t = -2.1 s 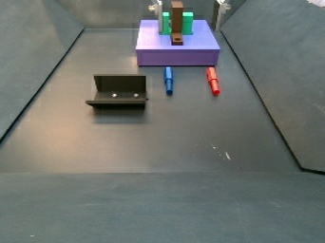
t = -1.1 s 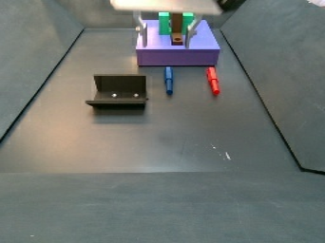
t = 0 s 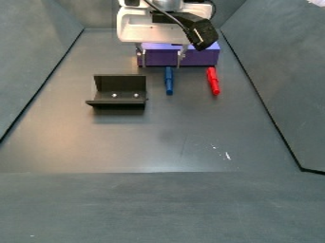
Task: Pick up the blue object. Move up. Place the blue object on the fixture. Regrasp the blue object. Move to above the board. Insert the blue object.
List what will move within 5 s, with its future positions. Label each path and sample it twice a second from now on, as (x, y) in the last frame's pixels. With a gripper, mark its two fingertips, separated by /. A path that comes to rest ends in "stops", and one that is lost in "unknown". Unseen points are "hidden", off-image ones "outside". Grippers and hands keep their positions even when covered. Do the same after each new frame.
blue peg: (169, 80) (169, 80) (169, 80) (169, 80) (170, 80) (172, 80) (173, 78) (174, 65) (166, 65) (152, 64) (138, 63)
gripper: (144, 65)/(175, 66) (147, 70)/(176, 71) (152, 72)/(181, 74) (159, 73)/(177, 74) (161, 73)/(174, 73) (163, 74)/(176, 74) (165, 72)/(178, 72) (165, 56)/(179, 56) (158, 57)/(172, 58) (146, 55)/(162, 57) (127, 47)/(144, 50)

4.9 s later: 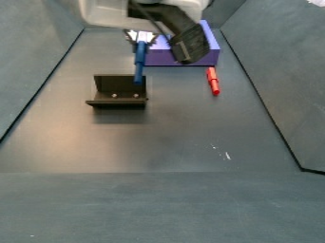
blue peg: (140, 62) (130, 69) (120, 76) stops
gripper: (131, 49)/(147, 51) (112, 46)/(129, 48) (111, 58)/(127, 60) (112, 63)/(128, 65) (101, 61)/(138, 64) (87, 50)/(127, 58) (74, 47)/(116, 57) (63, 47)/(107, 57) (59, 48)/(104, 58) (64, 42)/(107, 51) (75, 50)/(115, 58)

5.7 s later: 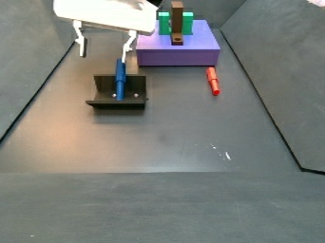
gripper: (83, 56)/(121, 62) (88, 59)/(125, 65) (94, 59)/(131, 62) (96, 66)/(132, 68) (104, 70)/(127, 71) (106, 68)/(123, 68) (107, 67)/(124, 68) (106, 68)/(122, 69) (89, 7)/(110, 8) outside outside

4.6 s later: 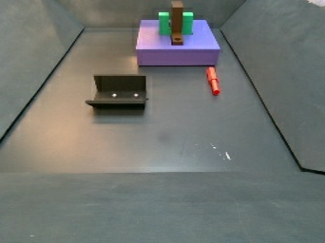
gripper: outside outside outside outside outside outside outside outside outside (167, 0)/(179, 0) (166, 7)/(177, 6)

